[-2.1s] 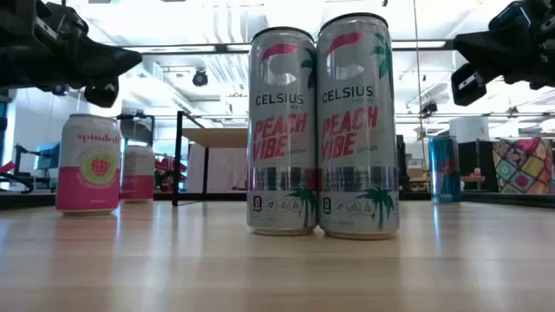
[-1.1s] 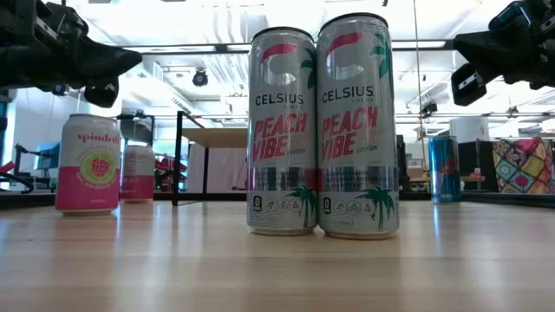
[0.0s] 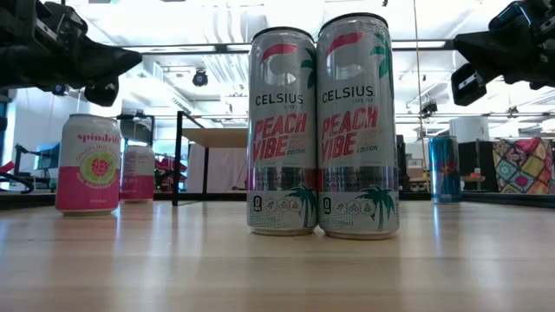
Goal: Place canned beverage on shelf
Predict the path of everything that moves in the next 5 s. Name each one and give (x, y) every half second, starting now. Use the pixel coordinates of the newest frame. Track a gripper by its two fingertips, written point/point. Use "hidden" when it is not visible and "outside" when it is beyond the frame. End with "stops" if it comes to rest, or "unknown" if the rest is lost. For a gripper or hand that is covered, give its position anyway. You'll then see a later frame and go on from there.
blue slim beverage can: (444, 170) (444, 170) (444, 170) (444, 170) (444, 170) (444, 170) (444, 170) (435, 151) (427, 133) (400, 104) hidden
robot's left gripper: (140, 60)/(140, 60) (141, 60)/(141, 60) (139, 43)/(139, 43) (153, 75)/(153, 75) (157, 97)/(157, 97) (159, 104)/(159, 102) (158, 104)/(158, 103) (158, 105)/(159, 103) (162, 93)/(163, 91) (172, 82)/(173, 79) (197, 43)/(202, 36)
robot's right gripper: (452, 52)/(452, 52) (434, 68)/(434, 68) (406, 100)/(412, 110) (419, 99)/(437, 99) (416, 107)/(437, 105) (433, 134)/(452, 135) (437, 152)/(451, 151) (440, 151)/(449, 151) (420, 113)/(429, 115) (400, 85)/(410, 88) (367, 79)/(377, 85)

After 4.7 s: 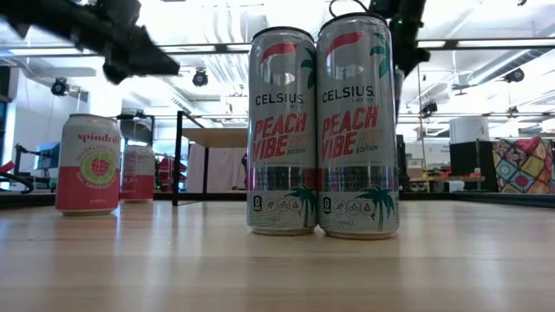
robot's left gripper: (179, 71)/(180, 68) (221, 42)/(226, 35) (291, 62)/(298, 56) (326, 65)/(332, 58) (330, 72)/(336, 62) (332, 69)/(337, 60) (331, 70)/(335, 62) (329, 74)/(333, 65) (328, 73)/(332, 63) (326, 79)/(331, 71) (325, 83)/(331, 74)
robot's right gripper: (384, 83)/(394, 86) (362, 78)/(371, 84) (353, 66)/(360, 74) (346, 54)/(349, 65) (341, 49)/(343, 60) (340, 48)/(341, 59) (340, 45)/(340, 55) (350, 11)/(353, 26) (340, 39)/(345, 54) (325, 55)/(329, 69) (329, 62)/(333, 73)

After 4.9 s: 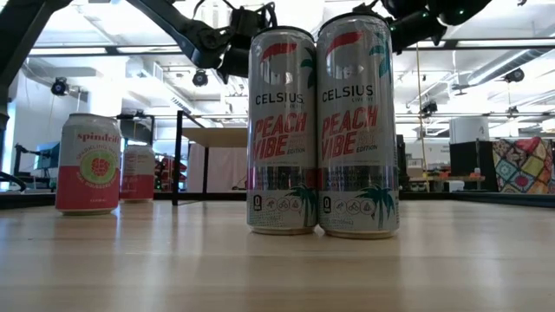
robot's left gripper: (326, 82)/(331, 74) (319, 92)/(323, 82) (291, 87)/(295, 80) (261, 83)/(264, 75) (252, 76)/(254, 65) (246, 89)/(249, 79) (234, 108)/(240, 102) (238, 109)/(244, 102) (256, 85)/(258, 72) (292, 47)/(293, 27) (337, 8)/outside
robot's right gripper: (326, 62)/(330, 72) (340, 77)/(346, 85) (332, 97)/(338, 104) (334, 98)/(340, 104) (339, 94)/(347, 102) (354, 55)/(362, 65) (371, 9)/(369, 28) outside/(416, 20) outside outside outside

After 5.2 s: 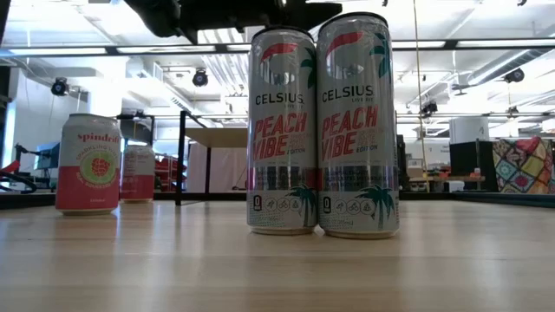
blue slim beverage can: hidden hidden hidden hidden hidden hidden hidden (550, 28) (408, 28) (415, 26) (417, 22)
robot's left gripper: (339, 6)/outside (339, 12)/outside (339, 13)/outside (339, 18)/outside (339, 19)/outside (339, 24)/outside (338, 25)/(341, 0) (344, 6)/outside (372, 18)/outside (397, 58)/(398, 32) (404, 49)/(401, 22)

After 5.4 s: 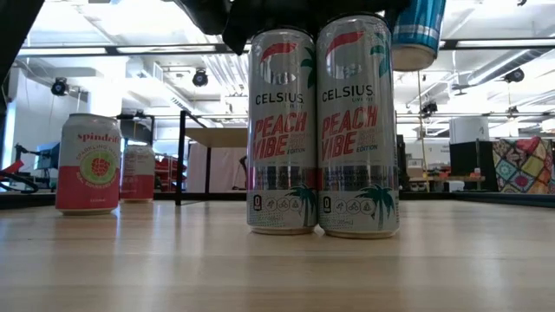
blue slim beverage can: (418, 18) (404, 18) (395, 17) (393, 21) (380, 25) (359, 31) (354, 34) (352, 39) hidden hidden hidden
robot's left gripper: (408, 31)/outside (411, 24)/outside (410, 23)/outside (404, 40)/(408, 17) (398, 33)/(405, 13) (367, 58)/(373, 41) (366, 57)/(372, 41) (362, 60)/(370, 47) (350, 62)/(360, 47) (316, 49)/(324, 34) (305, 50)/(313, 35)
robot's right gripper: outside outside outside outside outside outside/(385, 8) (358, 1)/(360, 26) (343, 11)/(348, 28) (344, 34)/(349, 46) (348, 43)/(352, 53) (341, 67)/(346, 76)

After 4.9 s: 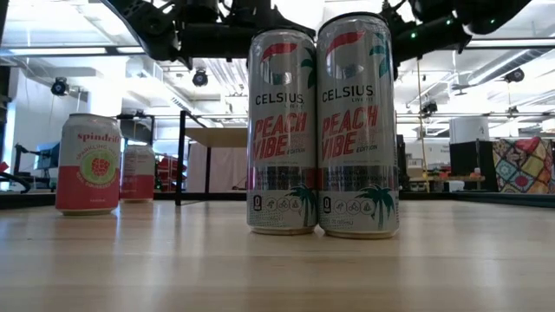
robot's left gripper: (305, 49)/(313, 34) (305, 52)/(313, 38) (305, 53)/(313, 39) (304, 54)/(312, 41) (304, 52)/(313, 38) (304, 49)/(313, 36) (304, 49)/(313, 37) (304, 52)/(313, 40) (285, 66)/(293, 53) (216, 51)/(220, 28) (134, 77)/(149, 52)
robot's right gripper: (342, 63)/(347, 71) (342, 76)/(346, 84) (344, 74)/(348, 82) (346, 76)/(350, 84) (349, 75)/(353, 83) (349, 77)/(355, 87) (345, 77)/(351, 86) (341, 78)/(348, 88) (360, 57)/(367, 72) (374, 22)/(370, 43) (369, 38)/(361, 61)

